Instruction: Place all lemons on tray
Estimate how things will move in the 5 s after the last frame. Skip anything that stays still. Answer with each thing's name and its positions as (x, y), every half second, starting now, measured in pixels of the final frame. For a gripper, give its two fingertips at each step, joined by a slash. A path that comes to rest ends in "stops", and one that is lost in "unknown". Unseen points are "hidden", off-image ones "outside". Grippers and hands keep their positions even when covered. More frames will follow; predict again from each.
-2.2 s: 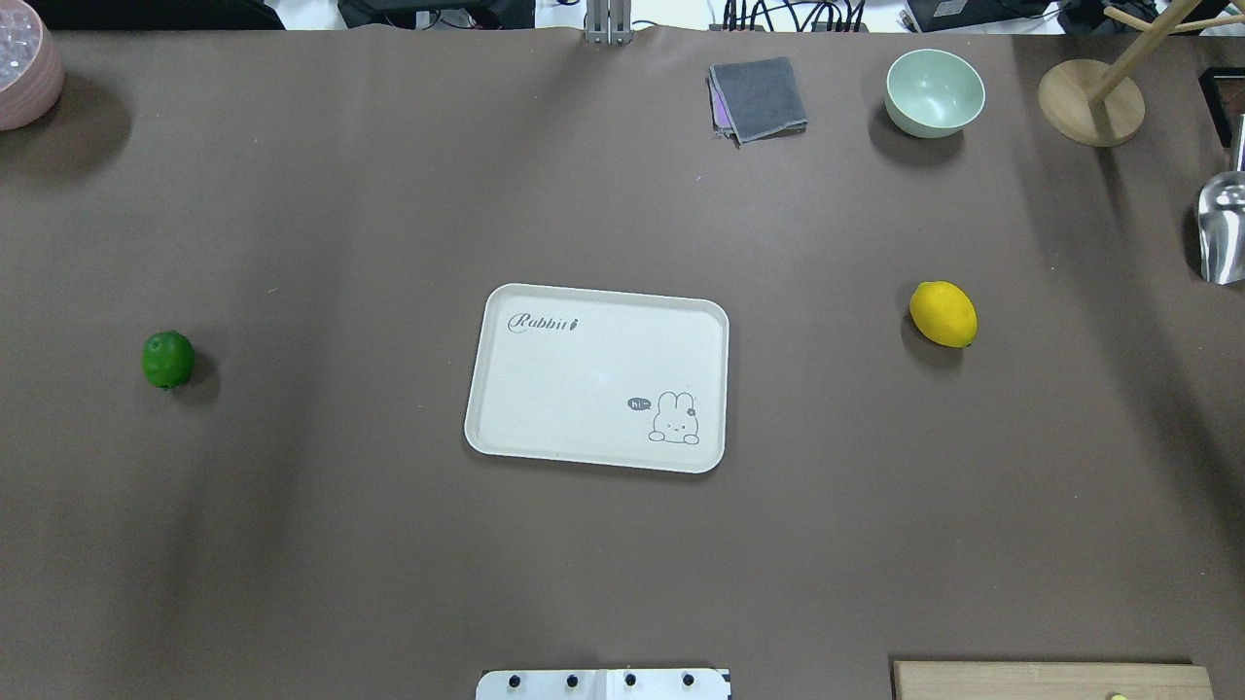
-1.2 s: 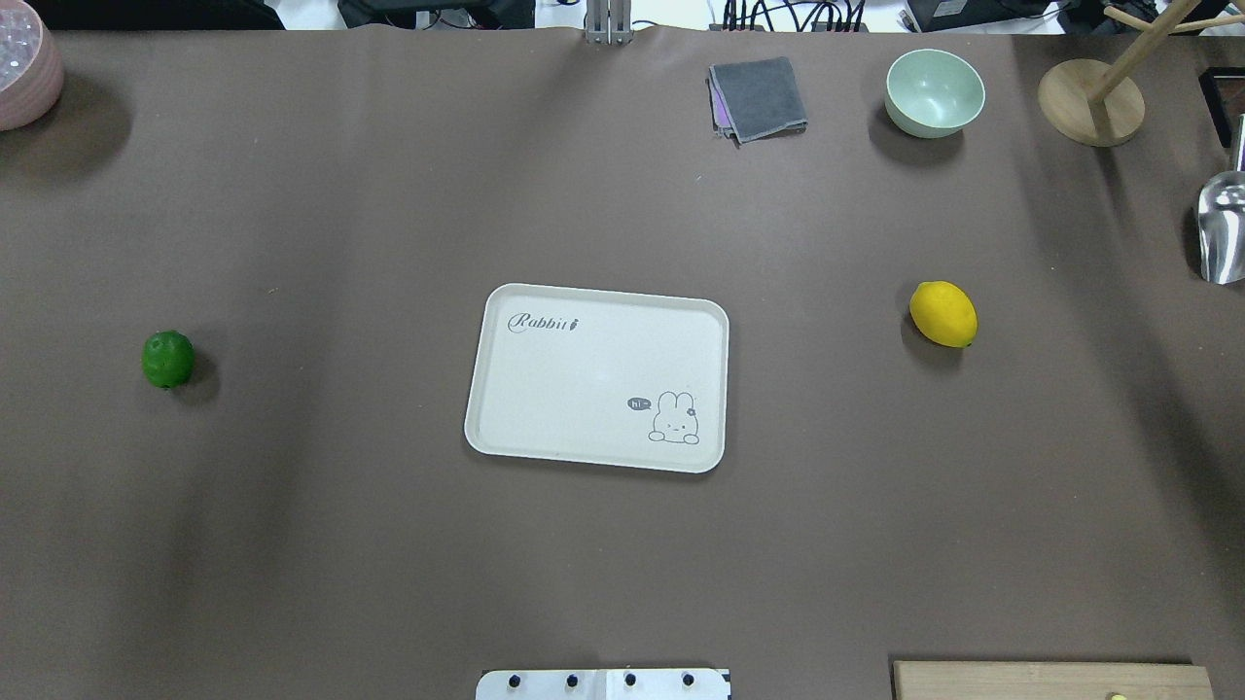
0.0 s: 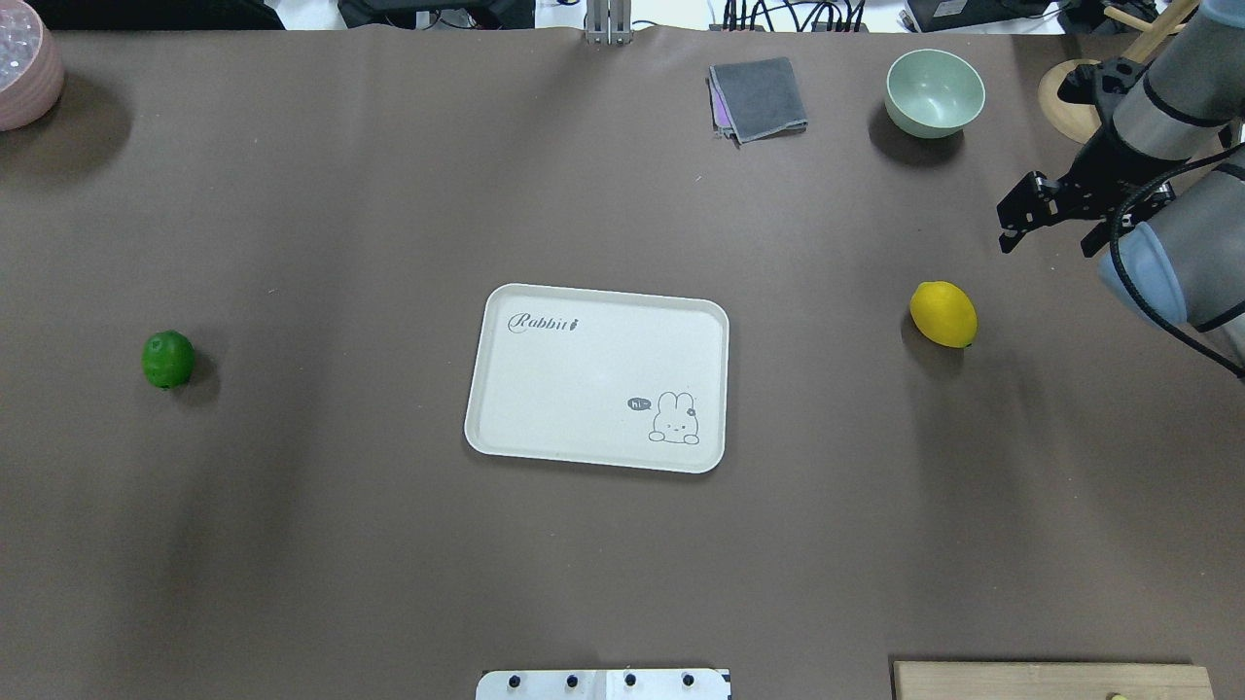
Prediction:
yellow lemon: (943, 313) (943, 313) (943, 313) (943, 313) (943, 313) (943, 313) (940, 315) (891, 319) (793, 322) (727, 341) (690, 353)
green lime: (167, 360) (167, 360) (167, 360) (167, 360) (167, 360) (167, 360) (167, 360) (163, 351) (155, 333) (209, 293) (295, 284)
robot's left gripper: outside outside outside/(19, 248) (24, 279)/(103, 282) (81, 320)/(156, 321) (113, 343)/(185, 342) (132, 356)/(203, 356) (139, 365)/(200, 366) (147, 349)/(186, 348) (169, 285)/(209, 284) (300, 280)/(337, 283)
robot's right gripper: (1010, 246)/(1088, 249) (955, 262)/(1029, 257) (931, 278)/(1001, 269) (921, 292)/(988, 282) (917, 303)/(984, 293) (914, 313)/(980, 302) (918, 324)/(965, 316) (881, 320)/(926, 310) (772, 331)/(815, 314) (701, 356)/(743, 334) (649, 374)/(691, 349)

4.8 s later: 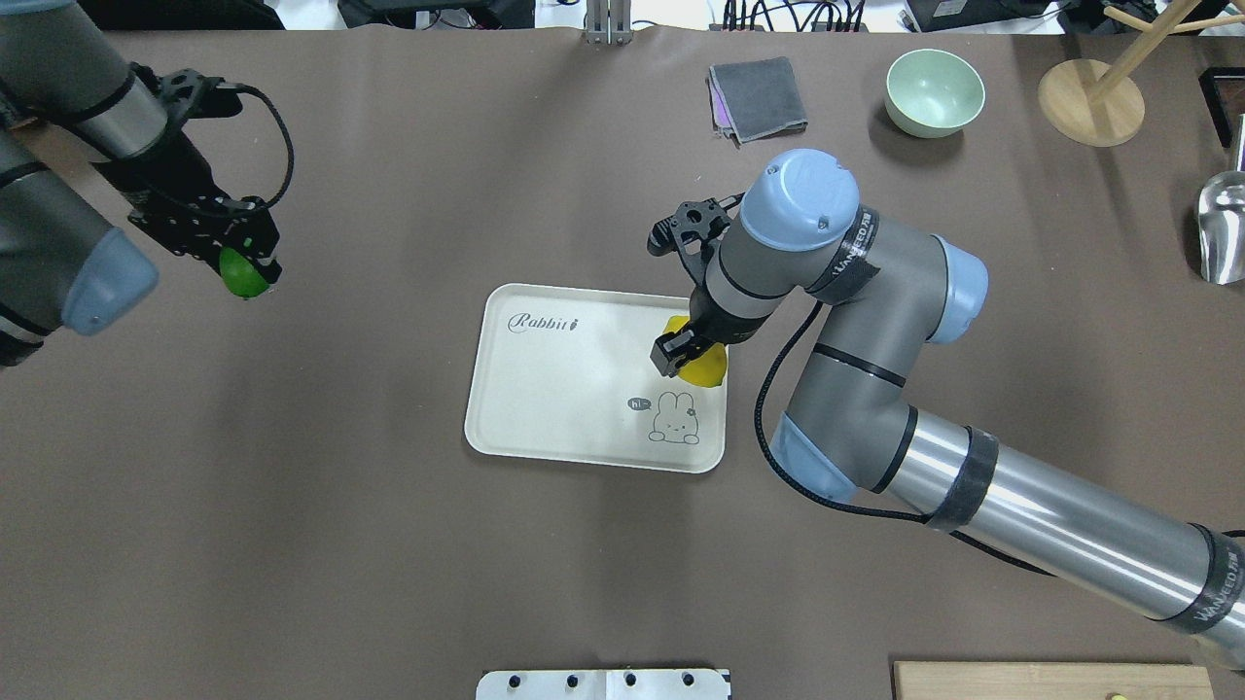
yellow lemon: (696, 352) (683, 355) (670, 357) (654, 354) stops
green lime: (243, 270) (350, 299) (456, 328) (518, 356) (540, 362) (588, 364) (588, 368) (582, 371) (567, 371) (558, 371) (553, 373)
robot's left gripper: (231, 275)/(269, 276) (370, 294)/(403, 300) (462, 334)/(495, 339) (509, 363)/(544, 365) (507, 363)/(566, 368) (486, 339)/(550, 342) (332, 215)/(403, 222) (78, 129)/(169, 160) outside outside outside
robot's right gripper: (676, 366)/(718, 343) (646, 374)/(689, 349) (678, 322)/(736, 292) (750, 261)/(807, 237) (872, 236)/(926, 214) (1007, 227)/(1063, 208) (1121, 213)/(1186, 204) (1222, 237)/outside outside outside outside

